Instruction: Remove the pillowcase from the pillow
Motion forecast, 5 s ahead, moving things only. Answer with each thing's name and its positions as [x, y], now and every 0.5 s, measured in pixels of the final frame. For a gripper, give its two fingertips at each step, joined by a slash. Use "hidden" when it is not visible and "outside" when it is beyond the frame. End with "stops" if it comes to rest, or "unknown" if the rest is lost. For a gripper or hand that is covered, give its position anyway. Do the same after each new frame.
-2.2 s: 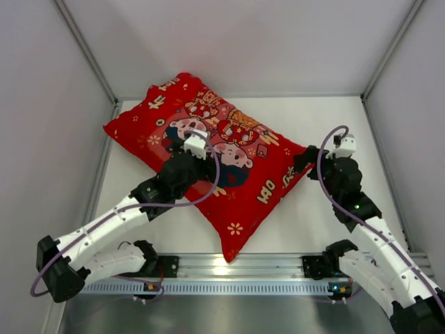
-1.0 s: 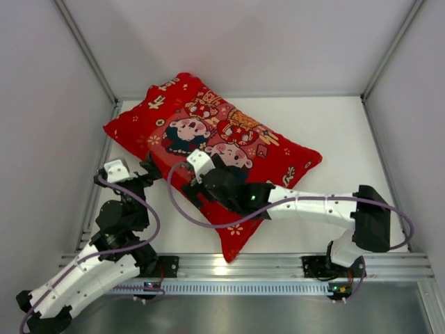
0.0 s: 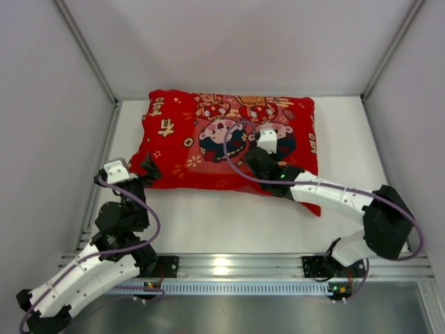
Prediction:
red patterned pillowcase: [232, 144] [243, 150] [243, 150] [243, 150] [243, 149] [252, 141] [266, 130] [272, 131] stops
white pillow: hidden [241, 150] [241, 150] [241, 150] [242, 150] [250, 142] [263, 132] [268, 133] stops
robot's left gripper: [120, 160]/[149, 152] [128, 157]/[157, 152] [128, 159]/[157, 153] [112, 164]/[139, 154] [109, 165]/[136, 154] [111, 164]/[137, 154] [130, 158]/[158, 152] [173, 159]/[198, 157] [192, 194]/[212, 190] [202, 189]/[219, 183] [210, 186]/[227, 180]
robot's right gripper: [261, 162]/[261, 162] [295, 150]/[295, 150] [238, 166]/[260, 159] [180, 213]/[198, 198] [186, 213]/[193, 209] [210, 197]/[210, 197] [230, 167]/[230, 167] [252, 170]/[252, 170] [254, 171]/[254, 171] stops

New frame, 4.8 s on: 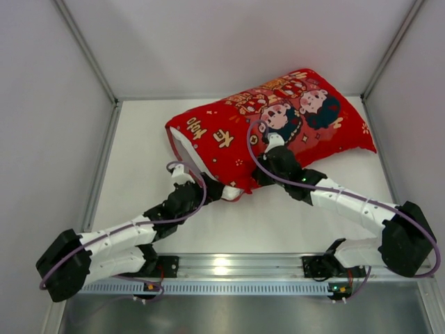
white pillow: [269, 133] [269, 133] [269, 133] [270, 132] [270, 130] [269, 133] [269, 134] [267, 135] [262, 137] [259, 139] [254, 141]
robot's left gripper: [206, 189]/[224, 184] [215, 184]/[232, 179] [219, 188]/[235, 184] [229, 175]/[229, 175] [230, 170]/[231, 170] [229, 171]/[230, 171] [225, 173]/[225, 173] [225, 173]/[225, 173] [218, 171]/[219, 171] [209, 173]/[210, 173] [202, 173]/[203, 173]
robot's right gripper: [253, 173]/[253, 173] [253, 174]/[253, 174] [252, 174]/[252, 174] [257, 177]/[257, 177] [258, 187]/[261, 186] [231, 189]/[249, 180] [239, 183]/[244, 181] [268, 168]/[268, 168] [298, 156]/[299, 156] [301, 157]/[302, 158] [301, 159]/[301, 160]

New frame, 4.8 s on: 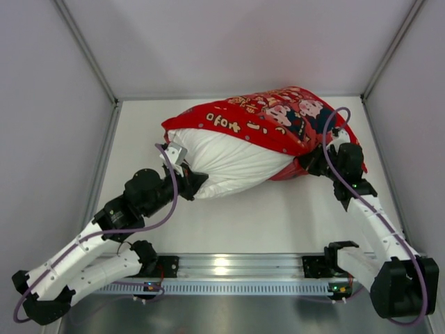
red patterned pillowcase: [275, 127] [270, 130] [267, 132] [265, 133] [264, 133] [263, 135] [263, 135] [265, 136] [275, 132] [262, 125] [226, 131]
white pillow: [256, 141] [251, 142] [247, 144] [244, 145] [242, 146] [240, 147] [238, 145] [237, 143] [246, 140] [245, 139] [229, 146]
robot's left gripper: [204, 173]/[204, 173] [199, 174]/[199, 174] [188, 175]/[188, 175] [183, 174]/[183, 174] [177, 173]/[177, 173] [173, 173]/[173, 173] [177, 167]/[178, 167] [179, 162]/[180, 162] [195, 161]/[195, 161] [219, 165]/[220, 166] [264, 191]/[264, 191]
robot's right gripper: [300, 159]/[300, 159] [300, 161]/[300, 161] [297, 162]/[297, 162] [295, 163]/[295, 163] [295, 163]/[296, 163] [296, 163]/[296, 163] [294, 155]/[311, 158] [300, 149]/[319, 150] [278, 170]/[284, 169] [255, 151]/[263, 151] [251, 151]/[264, 149]

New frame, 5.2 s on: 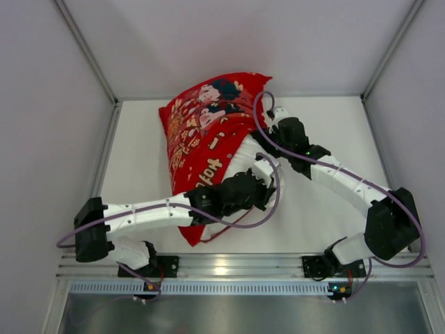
red patterned pillowcase: [209, 139] [204, 161] [200, 161] [199, 154] [199, 154] [199, 154] [199, 154] [199, 154] [199, 154] [196, 151] [190, 147]
white pillow: [220, 151] [217, 166] [213, 161] [211, 153] [211, 153] [211, 153] [211, 153] [211, 153] [211, 153] [208, 150] [203, 147]
robot's left gripper: [276, 190]/[277, 190] [299, 188]/[299, 188] [294, 142]/[317, 155] [263, 131]/[286, 139] [262, 173]/[287, 189] [263, 203]/[285, 221] [271, 208]/[272, 208] [256, 210]/[266, 216] [267, 212]/[288, 226] [270, 197]/[271, 197] [254, 203]/[254, 203]
robot's right gripper: [247, 151]/[261, 148] [265, 153]/[285, 152] [315, 138]/[337, 148] [308, 170]/[328, 179] [296, 182]/[313, 188] [293, 182]/[310, 187] [292, 184]/[309, 189] [288, 186]/[305, 188] [288, 185]/[305, 187] [289, 185]/[305, 187] [283, 182]/[297, 184]

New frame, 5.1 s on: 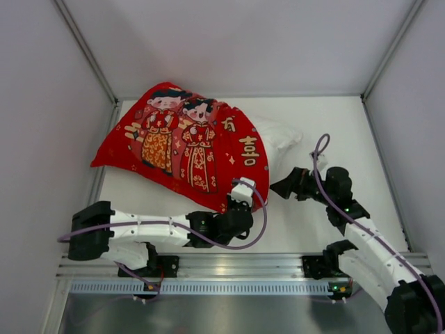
red patterned pillowcase: [188, 146] [185, 146] [179, 144] [179, 143] [184, 143] [188, 142] [204, 151] [205, 151] [211, 145] [210, 141] [202, 141]
white pillow: [202, 146] [199, 146] [195, 145] [197, 144] [207, 145] [221, 148] [225, 152] [226, 151] [234, 147] [243, 148] [249, 151]
robot's left gripper: [251, 203]/[251, 203] [250, 206]/[250, 206] [248, 204]/[248, 204] [239, 200]/[239, 200] [229, 202]/[229, 202] [213, 201]/[215, 201] [202, 197]/[226, 204] [209, 184]/[231, 190] [214, 177]/[214, 177] [181, 164]/[181, 164] [160, 159]/[160, 159]
robot's right gripper: [270, 186]/[285, 186] [252, 183]/[263, 182] [244, 182]/[246, 182] [254, 176]/[255, 176] [267, 177]/[267, 177] [282, 174]/[282, 174] [291, 171]/[292, 171] [292, 172]/[292, 172] [300, 172]/[301, 172] [312, 172]/[313, 172] [317, 171]/[317, 171]

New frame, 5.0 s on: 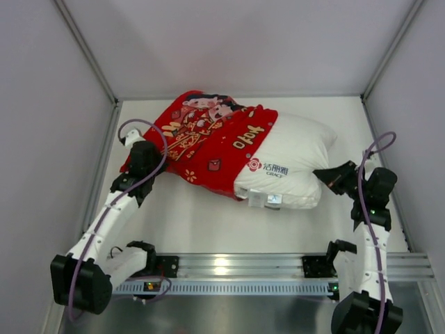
red patterned pillowcase: [202, 141] [157, 138] [153, 137] [168, 133] [180, 127] [248, 120] [280, 126] [279, 127] [276, 132] [275, 133] [273, 137]
white pillow: [249, 151] [196, 163] [190, 163] [207, 158] [212, 158] [230, 162] [241, 167] [240, 165] [236, 158] [236, 157] [233, 155]
robot's left gripper: [160, 159]/[160, 159] [119, 159]/[119, 159] [131, 159]/[143, 150] [168, 159]/[182, 154] [172, 154]/[189, 150] [206, 138]/[228, 141] [182, 127]/[209, 129] [182, 140]/[208, 146] [182, 153]/[207, 162] [215, 180]/[234, 197] [218, 181]/[218, 181]
robot's right gripper: [317, 171]/[317, 171] [337, 165]/[337, 165] [312, 155]/[320, 159] [261, 160]/[276, 159] [228, 187]/[244, 181] [208, 214]/[221, 201] [257, 191]/[275, 185] [245, 198]/[258, 194] [246, 186]/[260, 180] [280, 174]/[297, 170] [283, 151]/[307, 149]

